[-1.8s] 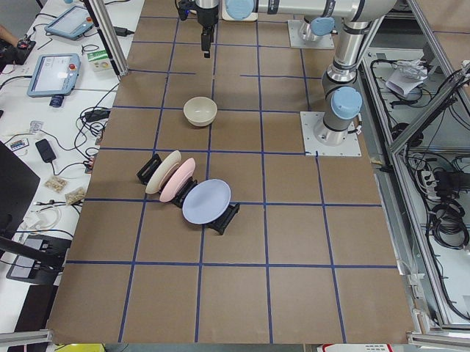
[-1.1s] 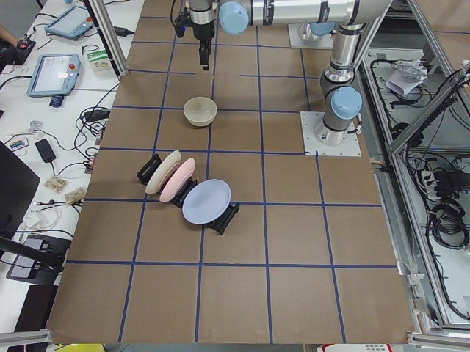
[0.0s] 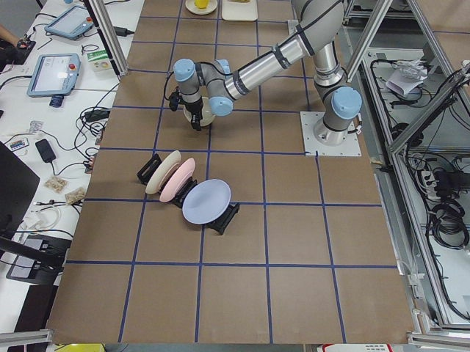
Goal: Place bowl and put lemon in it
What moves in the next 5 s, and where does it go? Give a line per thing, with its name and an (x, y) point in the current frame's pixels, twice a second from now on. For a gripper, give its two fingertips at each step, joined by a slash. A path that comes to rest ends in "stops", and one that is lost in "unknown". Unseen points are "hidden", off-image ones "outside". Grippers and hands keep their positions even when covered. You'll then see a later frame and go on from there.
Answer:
cream bowl: (200, 111) (200, 100) (200, 88) (204, 78) (208, 69) stops
yellow lemon: (201, 4) (201, 4) (201, 4) hidden hidden hidden hidden (209, 21) (208, 36) (208, 53) (209, 60)
robot's left gripper: (200, 130)/(201, 120) (200, 125)/(200, 125) (201, 106)/(201, 106) (207, 80)/(207, 80) (210, 75)/(210, 75) (210, 76)/(209, 72) (202, 74)/(202, 60) (204, 62)/(207, 49) (208, 54)/(211, 40) stops
robot's right gripper: outside outside outside (204, 5)/outside (203, 4)/outside outside outside (208, 21)/(209, 14) (208, 46)/(209, 38) (211, 64)/(212, 57) (213, 71)/(213, 64)

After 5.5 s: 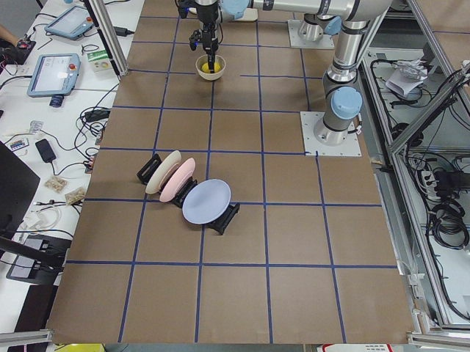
robot's right gripper: (213, 74)/(213, 66) (212, 73)/(213, 62) (208, 52)/(210, 41) (208, 10)/(214, 1) outside outside outside stops

